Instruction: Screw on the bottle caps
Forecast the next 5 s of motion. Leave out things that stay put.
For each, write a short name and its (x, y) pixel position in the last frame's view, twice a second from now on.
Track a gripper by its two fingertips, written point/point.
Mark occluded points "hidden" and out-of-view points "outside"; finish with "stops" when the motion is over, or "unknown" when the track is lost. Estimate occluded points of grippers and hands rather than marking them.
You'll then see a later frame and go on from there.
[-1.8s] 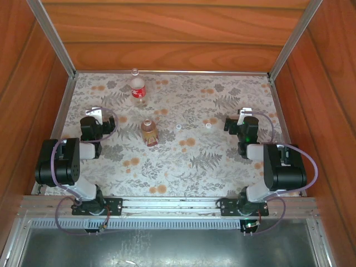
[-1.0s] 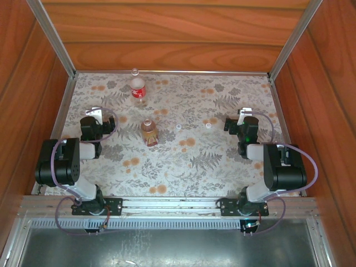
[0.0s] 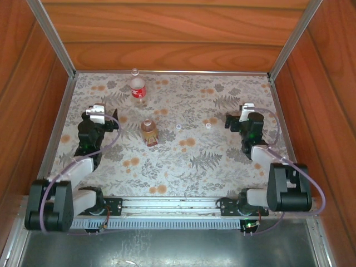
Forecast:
amber-label tea bottle: (150, 133) (150, 133) (150, 133) (151, 133) (154, 134) (160, 137) (164, 142) stops
robot's left gripper: (95, 107)/(116, 109) (125, 105)/(144, 118) (139, 120)/(153, 135) (144, 126)/(156, 139) (149, 126)/(157, 135) (156, 128)/(161, 137) (163, 135)/(167, 146) (163, 134)/(168, 150) stops
robot's right gripper: (227, 114)/(246, 114) (204, 122)/(221, 114) (198, 127)/(213, 117) (197, 128)/(212, 118) (196, 130)/(211, 120) (196, 130)/(211, 121) (189, 128)/(205, 119) (178, 127)/(190, 120) (175, 128)/(183, 123) stops

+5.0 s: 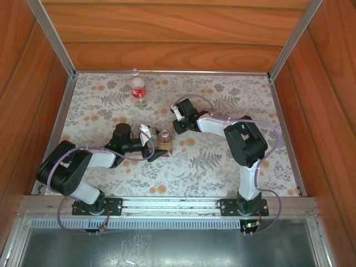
amber-label tea bottle: (165, 144) (165, 144) (165, 144) (166, 144) (168, 145) (168, 145) (168, 146) (174, 145) (177, 143) stops
robot's left gripper: (162, 134)/(167, 151) (163, 134)/(168, 152) (164, 134)/(169, 152) (167, 135)/(170, 148) (170, 136)/(173, 148) (168, 137)/(172, 148) (168, 137)/(171, 148) (174, 137)/(177, 147) (178, 134)/(181, 144) stops
robot's right gripper: (175, 127)/(181, 124) (176, 127)/(181, 124) (175, 125)/(180, 123) (177, 127)/(182, 125) (177, 129)/(185, 125) (176, 128)/(182, 125) (177, 128)/(181, 125) (186, 124)/(191, 122) (190, 123)/(195, 120) (184, 119)/(189, 116) (178, 129)/(183, 125)

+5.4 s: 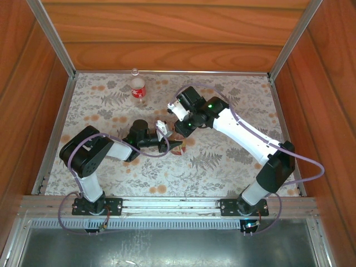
robot's right gripper: (177, 131)/(181, 127) (176, 129)/(181, 125) (176, 130)/(181, 125) (177, 131)/(183, 126) (175, 132)/(184, 125) (175, 125)/(189, 116) (180, 121)/(196, 115) (180, 125)/(191, 122) stops

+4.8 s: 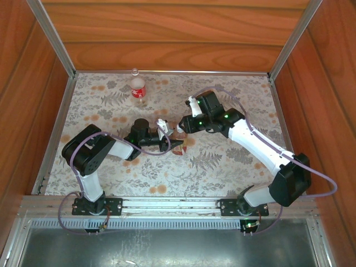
white bottle cap: (180, 128) (181, 127) (180, 128) (180, 128) (180, 129) (181, 129) (181, 130) (180, 130) (178, 136) stops
robot's left gripper: (181, 132)/(183, 142) (181, 132)/(183, 142) (181, 133)/(183, 142) (181, 133)/(183, 142) (181, 133)/(183, 142) (181, 133)/(183, 142) (181, 134)/(183, 144) (180, 134)/(183, 144) (177, 138)/(178, 149) stops
robot's right gripper: (180, 125)/(188, 123) (181, 126)/(189, 124) (179, 127)/(188, 125) (180, 126)/(188, 124) (181, 124)/(186, 124) (180, 125)/(182, 124) (183, 129)/(184, 129) (180, 135)/(189, 130) (185, 145)/(186, 128) (180, 144)/(178, 132) (179, 144)/(177, 135)

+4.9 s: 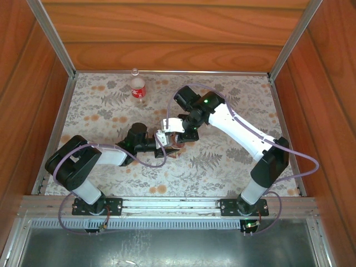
robot's right gripper: (179, 144)/(177, 135) (178, 142)/(177, 136) (178, 140)/(179, 134) (177, 137)/(182, 134) (177, 136)/(183, 135) (174, 134)/(189, 131) (185, 146)/(187, 127) (181, 145)/(179, 135) (181, 142)/(180, 136) (180, 140)/(182, 135) (180, 141)/(186, 140)

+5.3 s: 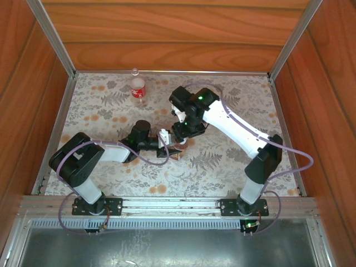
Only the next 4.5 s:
amber-label tea bottle: (179, 147) (178, 150) (180, 149) (179, 148) (176, 145) (175, 146) (174, 142) (175, 135) (176, 140) (176, 148)
white bottle cap: (183, 140) (181, 138) (182, 134) (181, 132) (180, 129) (179, 130) (180, 127) (181, 121) (182, 127) (181, 134)
robot's left gripper: (181, 140)/(181, 151) (180, 142)/(181, 153) (183, 139)/(182, 151) (183, 136)/(182, 152) (183, 135)/(181, 152) (182, 137)/(181, 150) (182, 139)/(180, 151) (178, 121)/(183, 132) (181, 130)/(183, 141) (184, 142)/(183, 153)
robot's right gripper: (177, 142)/(190, 136) (181, 150)/(189, 131) (176, 141)/(180, 131) (175, 138)/(178, 132) (173, 135)/(175, 130) (173, 138)/(176, 128) (173, 137)/(174, 130) (176, 117)/(181, 114) (181, 128)/(188, 114) (179, 138)/(180, 131)

